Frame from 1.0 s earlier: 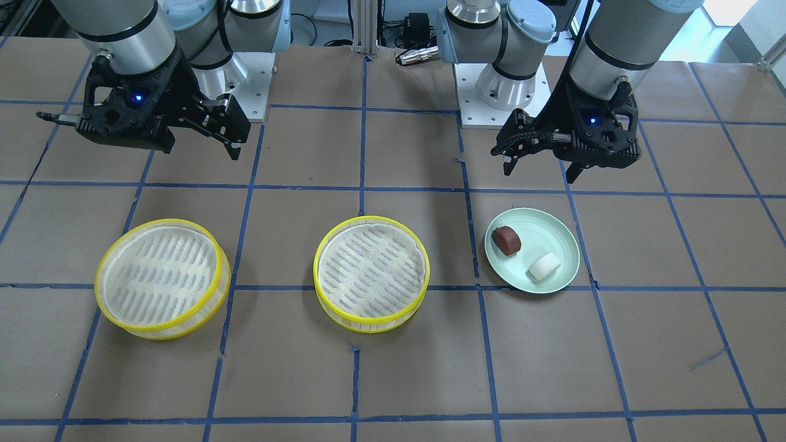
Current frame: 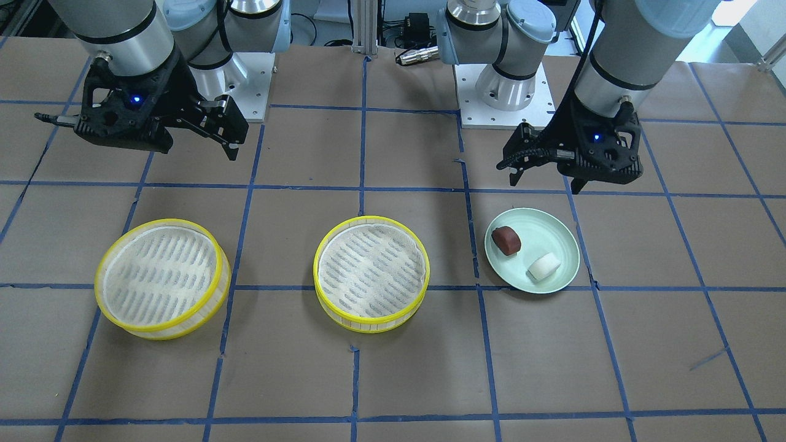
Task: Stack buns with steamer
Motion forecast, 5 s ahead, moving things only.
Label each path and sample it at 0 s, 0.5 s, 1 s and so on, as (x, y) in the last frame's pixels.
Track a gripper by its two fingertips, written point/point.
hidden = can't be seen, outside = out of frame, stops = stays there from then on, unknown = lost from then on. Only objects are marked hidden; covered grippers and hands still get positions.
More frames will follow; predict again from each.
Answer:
yellow-rimmed steamer tray: (162, 279) (162, 279) (162, 279) (162, 279) (162, 279) (162, 279) (160, 278) (158, 277) (155, 276) (232, 276) (312, 271)
white bun: (544, 265) (544, 265) (544, 265) (544, 265) hidden (459, 268) (432, 267) (390, 266) (348, 265) stops
robot's left gripper: (569, 206)/(513, 197) (564, 259)/(516, 252) (570, 257)/(526, 253) (562, 260)/(530, 258) (556, 277)/(551, 277) (522, 265)/(517, 265) (418, 265)/(414, 265) (401, 271)/(374, 271) (455, 277)/(408, 274) (519, 260)/(475, 256) (535, 239)/(497, 237)
robot's right gripper: (225, 155)/(163, 149) (182, 160)/(119, 153) (80, 159)/(16, 157) (45, 166)/outside (83, 223)/(29, 222) (112, 265)/(64, 266) (116, 275)/(83, 275) (103, 276)/(97, 276) (92, 275)/(88, 275) (185, 278)/(180, 279) (277, 260)/(273, 260)

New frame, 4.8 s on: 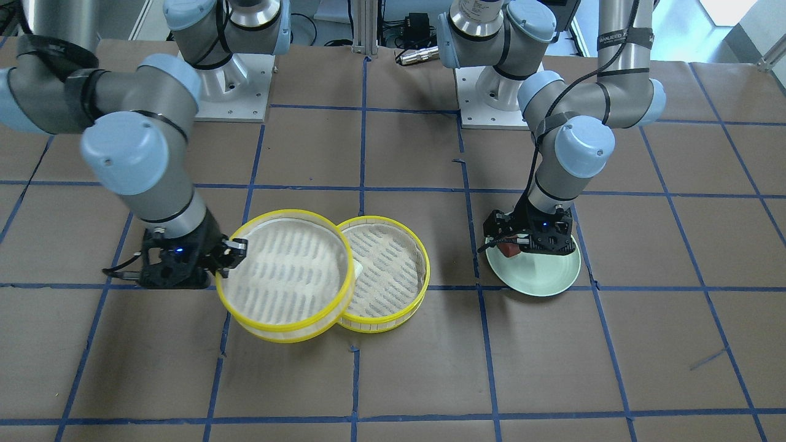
yellow-rimmed steamer tray: (286, 275) (347, 265) (364, 261) (373, 258) stops
brown bun: (508, 244) (516, 244) (527, 244) (526, 244) (474, 247) (421, 249) (384, 249) (354, 246) (328, 243) stops
robot's left gripper: (534, 245)/(494, 243) (532, 241)/(504, 239) (537, 254)/(533, 254) (534, 240)/(528, 240) (472, 226)/(467, 226) (422, 240)/(417, 239) (409, 251)/(387, 248) (436, 236)/(384, 229) (521, 198)/(464, 191) (580, 165)/(521, 159) (574, 162)/(517, 156)
robot's right gripper: (248, 267)/(243, 267) (297, 258)/(292, 257) (311, 257)/(307, 257) (315, 255)/(311, 255) (324, 254)/(289, 253) (270, 209)/(215, 204) (241, 159)/(183, 154) (236, 149)/(175, 147) stops

